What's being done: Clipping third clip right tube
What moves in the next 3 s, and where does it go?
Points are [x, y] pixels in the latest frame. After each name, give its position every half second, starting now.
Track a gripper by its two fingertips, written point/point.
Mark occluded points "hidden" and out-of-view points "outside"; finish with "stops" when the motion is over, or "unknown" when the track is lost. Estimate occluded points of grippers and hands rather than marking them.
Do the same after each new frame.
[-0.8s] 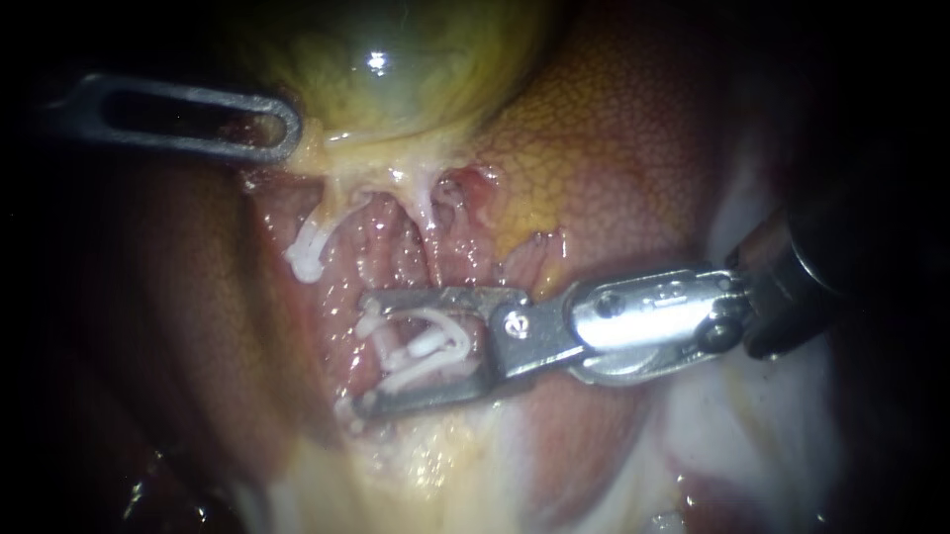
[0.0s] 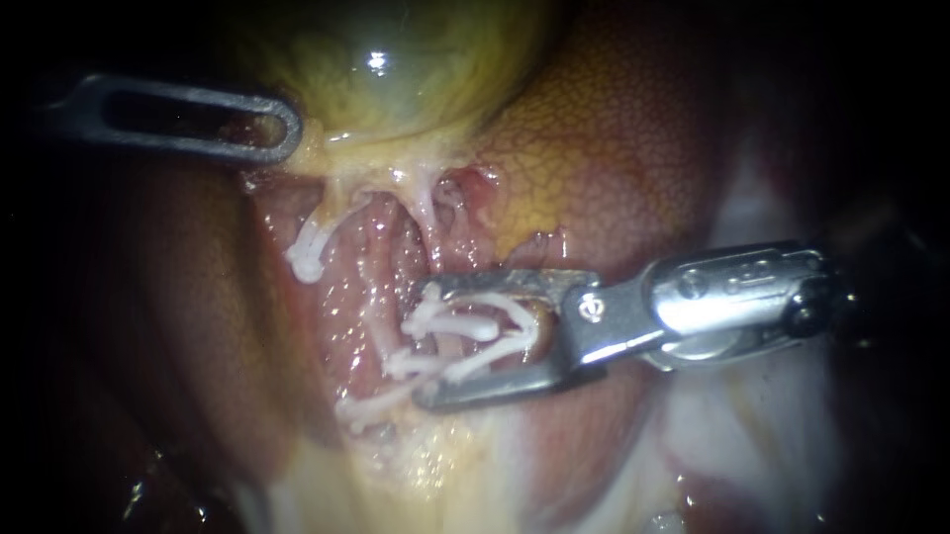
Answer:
white surgical clip: [479, 335] [521, 304] [506, 270] [472, 262] [437, 254] [426, 243] [422, 233]
right gripper (clip applier): [419, 289]/[417, 398] [463, 261]/[457, 362] [453, 237]/[444, 322] [414, 230]/[411, 313] [374, 223]/[379, 304] [360, 222]/[361, 279] [353, 223]/[350, 255]

